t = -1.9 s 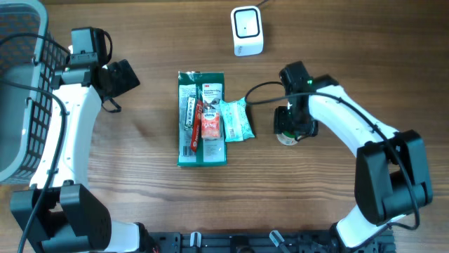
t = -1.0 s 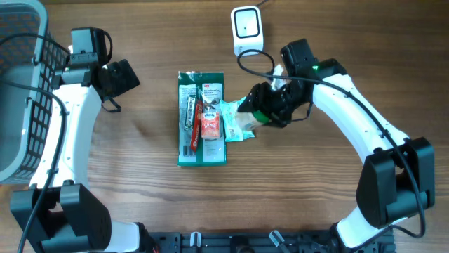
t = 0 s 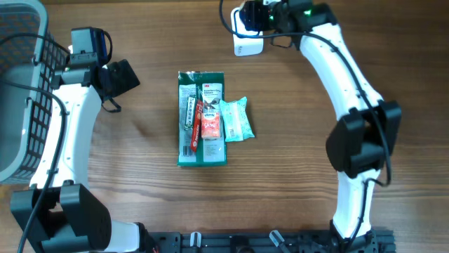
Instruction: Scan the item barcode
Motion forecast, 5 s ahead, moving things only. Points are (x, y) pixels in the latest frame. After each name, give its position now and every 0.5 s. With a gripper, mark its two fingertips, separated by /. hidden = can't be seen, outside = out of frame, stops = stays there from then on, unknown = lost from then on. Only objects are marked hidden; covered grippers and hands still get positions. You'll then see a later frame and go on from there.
small jar with green lid: (248, 13) hidden hidden hidden hidden hidden (340, 100) stops
right gripper: (241, 17)/(246, 10) (240, 7)/(246, 1) (253, 6)/(258, 1) (264, 10)/(269, 6) (267, 34)/(279, 31) (270, 57)/(289, 56) (269, 80)/(292, 80) (250, 101)/(264, 102) (240, 111)/(247, 113) (243, 105)/(247, 109) (240, 110)/(244, 114)

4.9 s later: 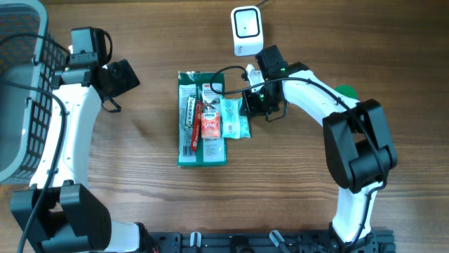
light teal wipes packet: (235, 118) (234, 119) (233, 118) (232, 118) (241, 117) (244, 115) (255, 112) (262, 110) (262, 110) (261, 103) (257, 90)
right gripper: (241, 110)/(245, 113) (239, 113)/(243, 117) (235, 111)/(238, 114) (232, 113)/(234, 116) (241, 113)/(243, 116) (247, 112)/(249, 115) (249, 102)/(251, 105) (254, 97)/(257, 101) (262, 101)/(264, 104) (263, 96)/(265, 99) (262, 85)/(264, 88)

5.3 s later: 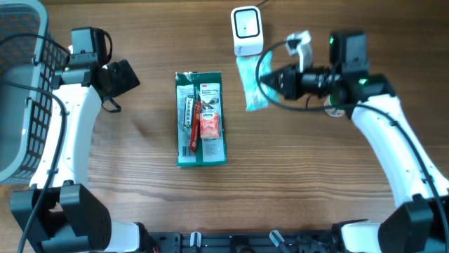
light teal wipes packet: (255, 82) (275, 11) hidden hidden (244, 9) (245, 24) (262, 64) (280, 105) (286, 118) (287, 119) (298, 126)
right gripper: (260, 78)/(262, 81) (275, 2)/(278, 4) (258, 2)/(261, 3) (246, 4)/(251, 4) (242, 10)/(246, 10) (242, 25)/(247, 25) (260, 62)/(264, 62) (277, 99)/(282, 100) (261, 112)/(266, 115) (233, 113)/(239, 120) (266, 126)/(285, 127)

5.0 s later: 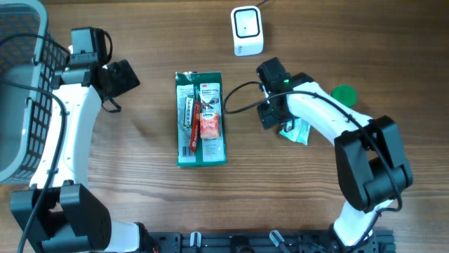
small jar with green lid: (340, 100) (340, 100) (340, 100) (340, 100) (340, 100) (344, 99) (348, 98) stops
light teal wipes packet: (297, 125) (310, 132) (321, 129) (323, 128) (323, 128) (327, 123) (331, 119) stops
small red tissue pack: (209, 125) (209, 125) (209, 125) (209, 125) (209, 125) (209, 125) (209, 125) (208, 126) (206, 127) (207, 124) (220, 106)
right gripper: (266, 124)/(284, 126) (270, 137)/(293, 136) (281, 135)/(303, 136) (282, 134)/(303, 136) (281, 133)/(301, 136) (253, 123)/(263, 131) (224, 113)/(225, 126) (212, 112)/(209, 125) (211, 116)/(208, 127) (212, 116)/(210, 124) (225, 101)/(225, 106)

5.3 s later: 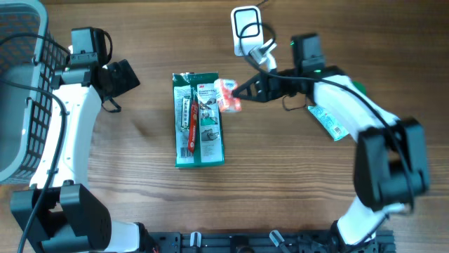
small red tissue pack: (227, 96) (253, 96) (272, 55) (262, 7) hidden hidden hidden hidden (313, 120) stops
right gripper: (232, 92)/(234, 95) (260, 89)/(261, 92) (279, 54)/(281, 57) (265, 5)/(268, 8) (253, 4)/(257, 4) (250, 5)/(254, 5) (257, 29)/(261, 31) (279, 78)/(291, 79) (279, 94)/(302, 97) (240, 76)/(264, 95) (225, 66)/(247, 95)

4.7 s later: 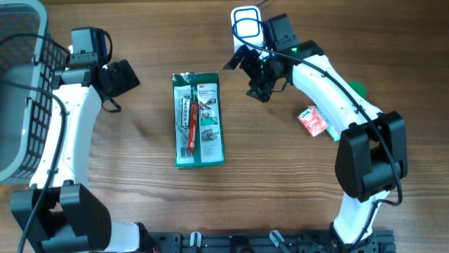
right gripper: (224, 68)/(248, 94) (225, 65)/(246, 96) (225, 65)/(246, 96) (225, 65)/(246, 96) (225, 65)/(246, 96) (225, 65)/(246, 96) (195, 112)/(221, 127) (181, 136)/(206, 144) (183, 138)/(202, 147) (186, 142)/(199, 149) (187, 142)/(196, 148)

